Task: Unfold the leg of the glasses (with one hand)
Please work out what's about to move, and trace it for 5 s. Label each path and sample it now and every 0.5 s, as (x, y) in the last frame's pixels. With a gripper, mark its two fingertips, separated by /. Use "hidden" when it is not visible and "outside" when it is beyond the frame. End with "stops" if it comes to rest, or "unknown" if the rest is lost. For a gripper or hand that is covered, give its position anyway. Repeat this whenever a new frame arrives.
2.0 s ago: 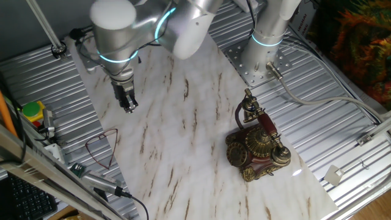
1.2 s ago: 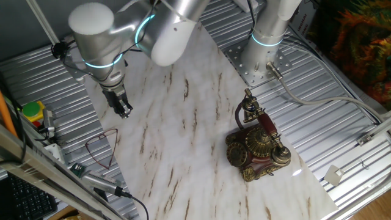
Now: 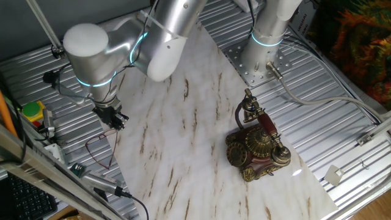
gripper: (118, 130)/(113, 127) (115, 135)/(110, 133) (113, 137)/(108, 136) (112, 140)/(108, 139) (110, 140)/(110, 140) (113, 140)/(108, 139) (112, 139)/(109, 139) (113, 139)/(108, 139) (113, 139)/(108, 139) (112, 140)/(107, 140) (111, 143)/(106, 142)

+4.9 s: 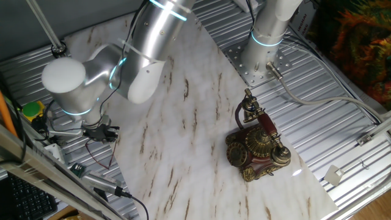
gripper: (110, 143)/(105, 143) (110, 144)/(105, 144) (111, 144)/(106, 144) (111, 144)/(105, 145) (111, 144)/(105, 145) (111, 145)/(106, 146) (112, 147)/(107, 148) (113, 148)/(108, 149) (114, 150)/(109, 151) stops

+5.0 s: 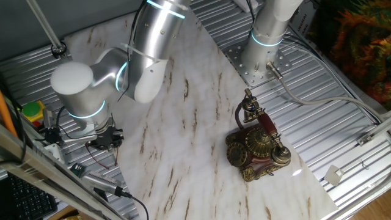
gripper: (115, 150)/(110, 151) (115, 150)/(110, 151) (116, 150)/(109, 152) (118, 149)/(107, 152) (121, 150)/(105, 154) (122, 149)/(105, 154) (124, 149)/(103, 155) (126, 148)/(100, 155) (125, 149)/(104, 154) (124, 146)/(102, 147) (124, 136)/(107, 131)

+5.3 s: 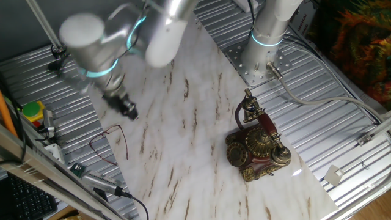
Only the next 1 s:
gripper: (133, 119)/(121, 111) (147, 99)/(139, 89) (155, 87)/(150, 76)

